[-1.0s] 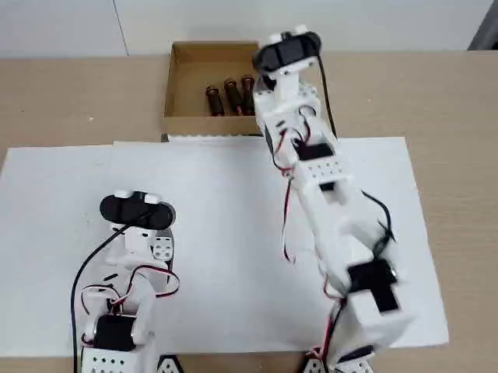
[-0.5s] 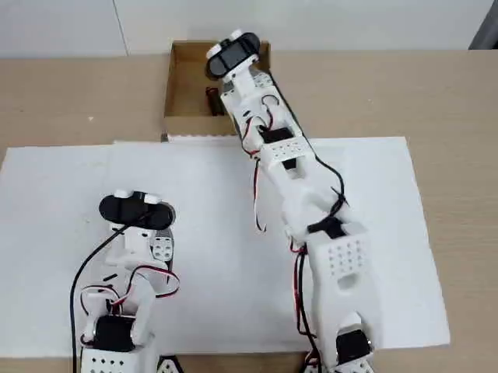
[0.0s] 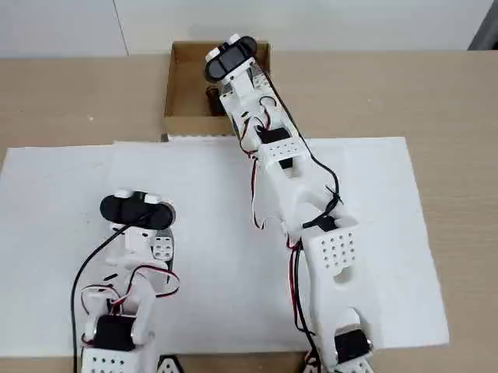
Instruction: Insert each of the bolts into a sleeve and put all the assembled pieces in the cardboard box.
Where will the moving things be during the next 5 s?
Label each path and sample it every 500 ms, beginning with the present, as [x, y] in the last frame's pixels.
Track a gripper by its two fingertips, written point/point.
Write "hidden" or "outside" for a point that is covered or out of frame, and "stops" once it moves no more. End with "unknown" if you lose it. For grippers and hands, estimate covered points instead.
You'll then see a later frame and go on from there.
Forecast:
right gripper: [234, 89]/[247, 83] [233, 89]/[250, 82] [233, 72]/[249, 65] [243, 63]/[259, 56] [287, 78]/[305, 73] [361, 123]/[378, 121] [370, 186]/[383, 185] [351, 225]/[361, 225] [344, 233]/[353, 233] [341, 234]/[350, 234] [338, 235]/[347, 235]

